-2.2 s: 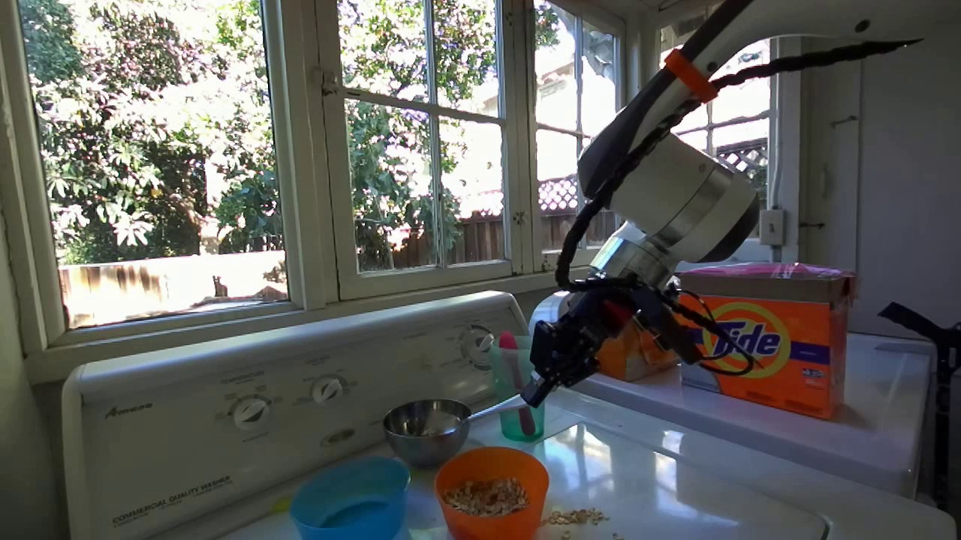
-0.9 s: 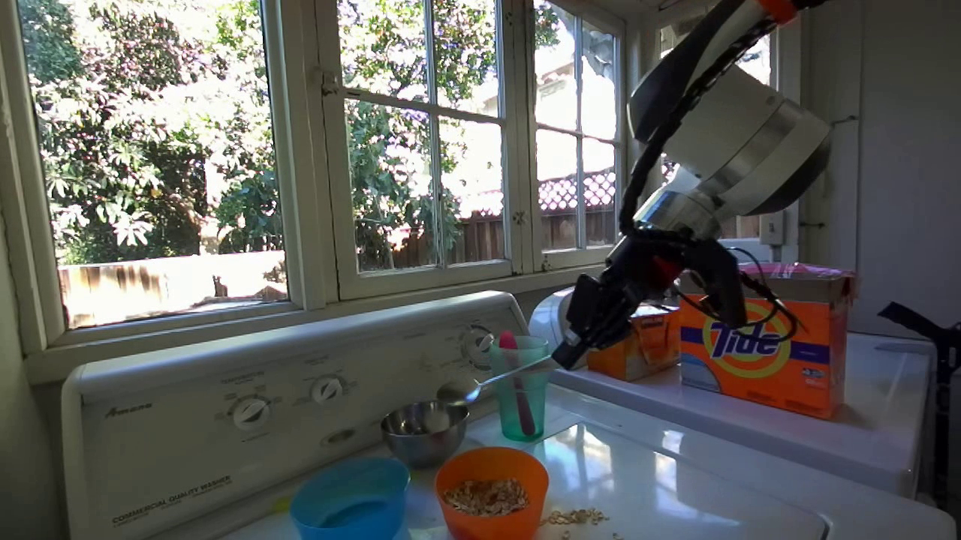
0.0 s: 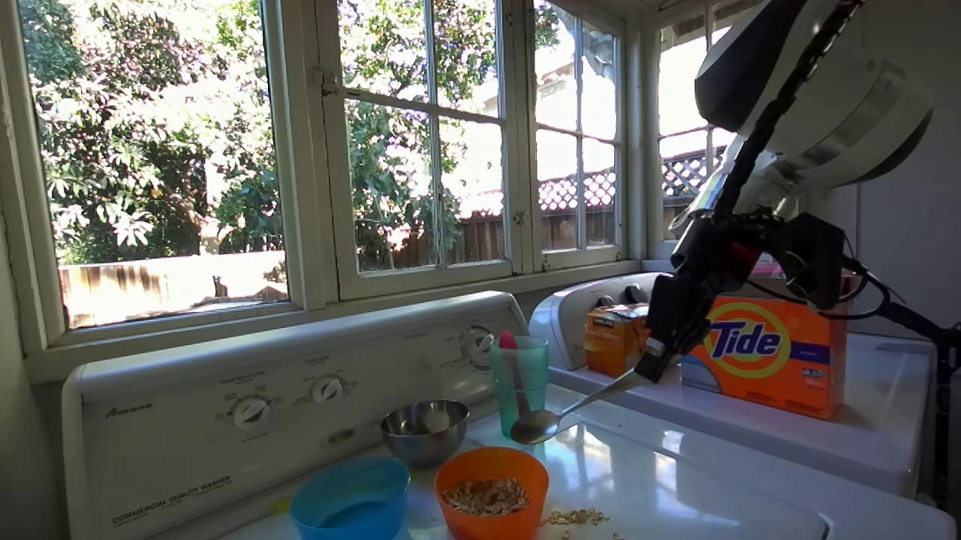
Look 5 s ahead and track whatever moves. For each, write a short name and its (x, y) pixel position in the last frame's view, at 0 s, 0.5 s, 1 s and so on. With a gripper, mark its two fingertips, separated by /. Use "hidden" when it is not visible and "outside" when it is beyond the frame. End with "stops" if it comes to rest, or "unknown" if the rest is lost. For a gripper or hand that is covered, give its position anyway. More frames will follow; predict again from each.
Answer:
metal spoon: (572, 408) (562, 419) (550, 445) (536, 457) (515, 469) (519, 500) (543, 506) (520, 495) (501, 454) (483, 412) (465, 378)
orange bowl with oats: (493, 495) (493, 495) (493, 495) (501, 492) (485, 492) (468, 516) (466, 536) stops
gripper: (647, 381)/(645, 380) (637, 388)/(636, 388) (611, 407)/(610, 406) (600, 422)/(599, 423) (575, 433)/(574, 434) (593, 462)/(592, 461) (632, 456)/(631, 454) (606, 460)/(604, 457) (585, 429)/(583, 426) (565, 390)/(564, 387) (533, 380)/(532, 377)

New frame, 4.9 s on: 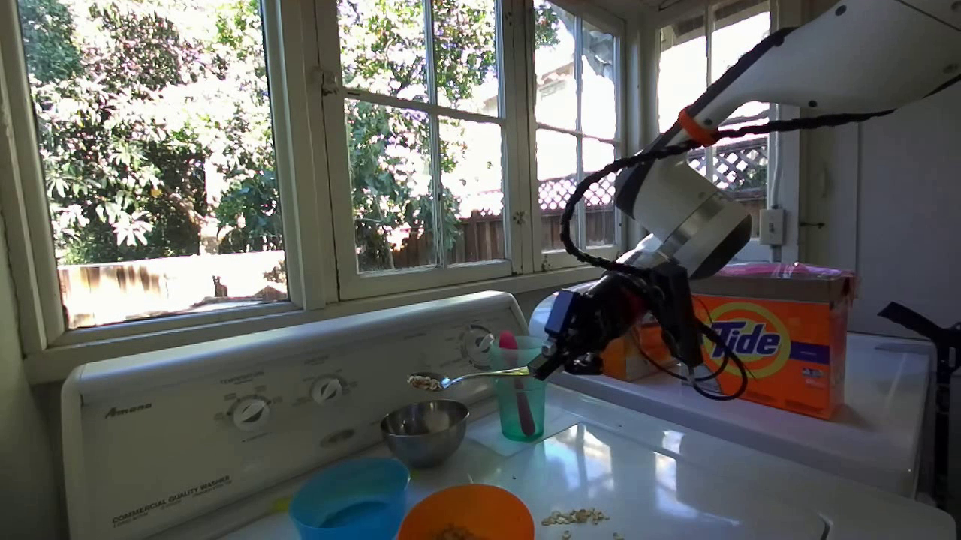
metal spoon: (467, 376) (456, 391) (470, 428) (447, 410) (423, 374) (473, 375) (572, 407) (562, 448) (527, 489) (516, 509) (504, 517)
gripper: (537, 379)/(536, 376) (518, 391)/(517, 389) (526, 419)/(524, 419) (507, 403)/(506, 403) (486, 370)/(485, 370) (544, 360)/(544, 359) (680, 364)/(680, 361) (654, 401)/(653, 399) (618, 443)/(617, 441) (601, 467)/(600, 466) (584, 472)/(583, 471)

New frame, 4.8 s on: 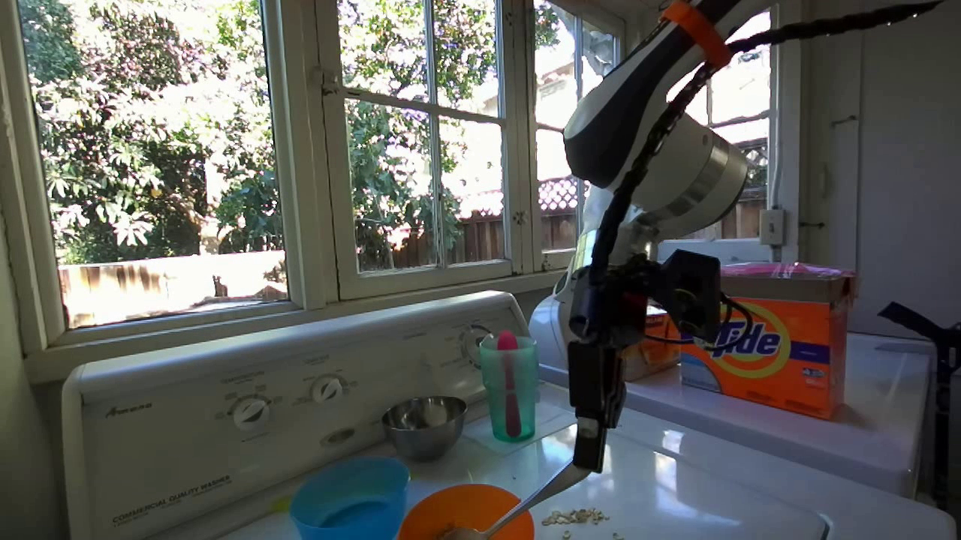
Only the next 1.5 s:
gripper: (590, 472)/(589, 471) (582, 472)/(580, 471) (576, 475)/(575, 475) (568, 479)/(562, 475)

